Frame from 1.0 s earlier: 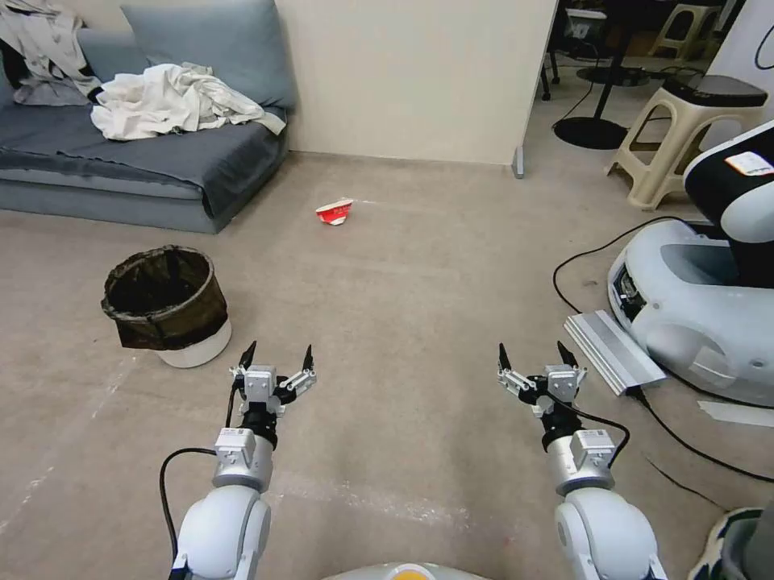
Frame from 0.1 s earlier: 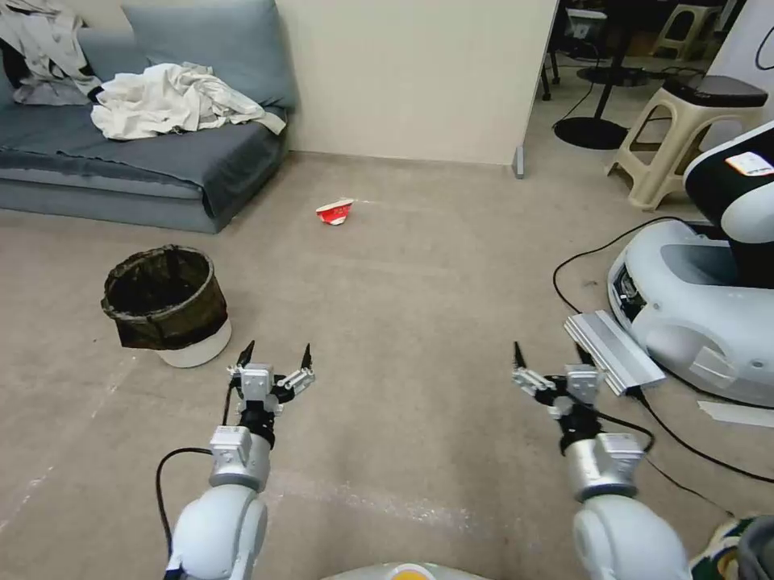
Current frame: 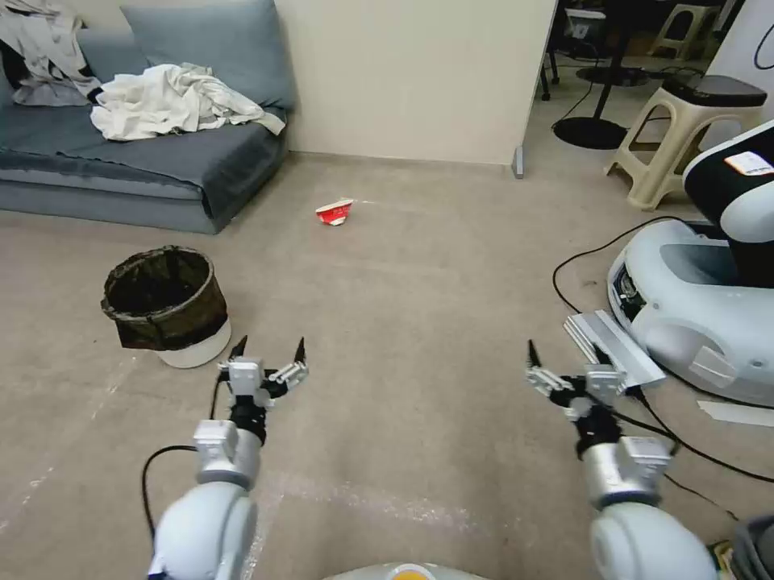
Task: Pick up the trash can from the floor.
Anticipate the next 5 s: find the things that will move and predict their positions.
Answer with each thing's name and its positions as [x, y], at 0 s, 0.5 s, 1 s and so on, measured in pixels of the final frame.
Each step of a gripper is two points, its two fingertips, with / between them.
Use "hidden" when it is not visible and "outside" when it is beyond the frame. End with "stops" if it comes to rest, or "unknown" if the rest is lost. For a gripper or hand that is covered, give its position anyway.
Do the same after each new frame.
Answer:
trash can with black liner: [168, 306] [168, 306] [175, 303] [233, 284] [309, 266] [331, 261] [338, 261] [344, 263] [339, 282] [331, 318] [326, 359]
robot's left gripper: [248, 337]/[305, 338] [237, 336]/[296, 336] [235, 338]/[295, 337] [230, 339]/[290, 336] [225, 339]/[287, 336] [219, 337]/[281, 333] [218, 339]/[280, 334] [212, 338]/[275, 333] [210, 337]/[273, 332] stops
robot's right gripper: [594, 339]/[531, 336] [632, 335]/[561, 329] [626, 333]/[557, 327] [620, 329]/[552, 324] [620, 326]/[552, 321] [617, 323]/[551, 320] [615, 323]/[548, 320] [606, 319]/[540, 318] [602, 319]/[537, 320] stops

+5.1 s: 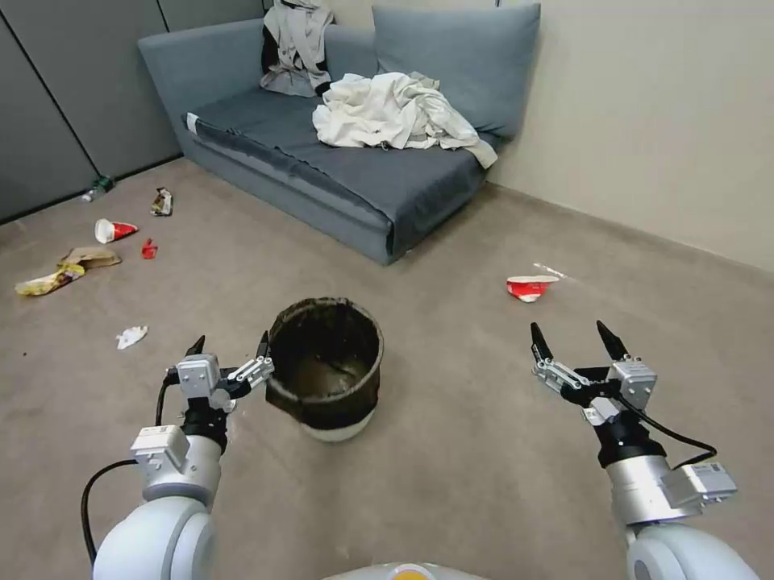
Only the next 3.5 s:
trash can with black liner: [325, 367] [325, 372] [324, 376] [323, 381] [321, 384] [317, 369] [316, 354] [316, 346]
robot's left gripper: [205, 337]/[269, 332] [217, 363]/[274, 350] [235, 379]/[285, 366] [256, 385]/[287, 375] [266, 385]/[271, 384] [263, 367]/[264, 366] [262, 350]/[262, 350] [260, 351]/[260, 350]

